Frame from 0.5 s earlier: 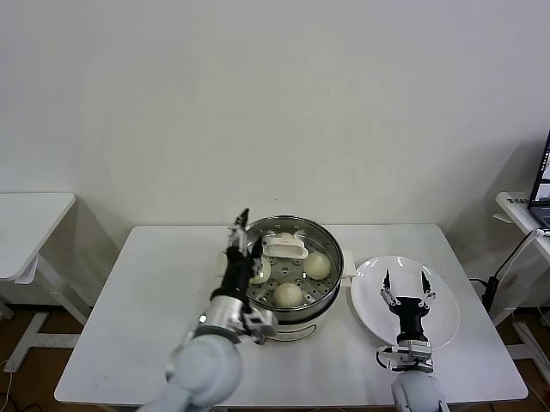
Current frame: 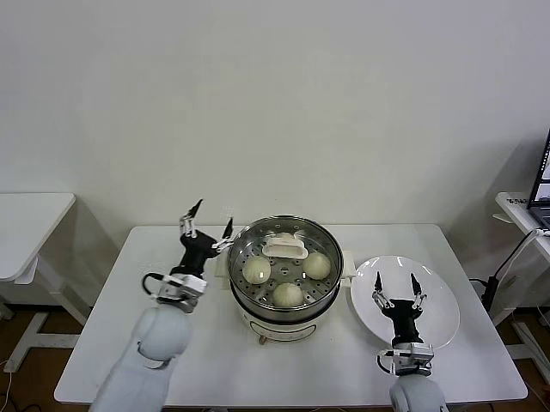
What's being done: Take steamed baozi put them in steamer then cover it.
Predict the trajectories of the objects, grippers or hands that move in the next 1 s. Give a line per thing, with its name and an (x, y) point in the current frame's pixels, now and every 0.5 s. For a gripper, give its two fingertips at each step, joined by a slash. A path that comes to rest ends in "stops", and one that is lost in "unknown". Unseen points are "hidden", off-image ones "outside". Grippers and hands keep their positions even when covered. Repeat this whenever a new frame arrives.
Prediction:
robot's left gripper: (207, 196)/(238, 217) (174, 215)/(207, 227) (164, 227)/(198, 236)

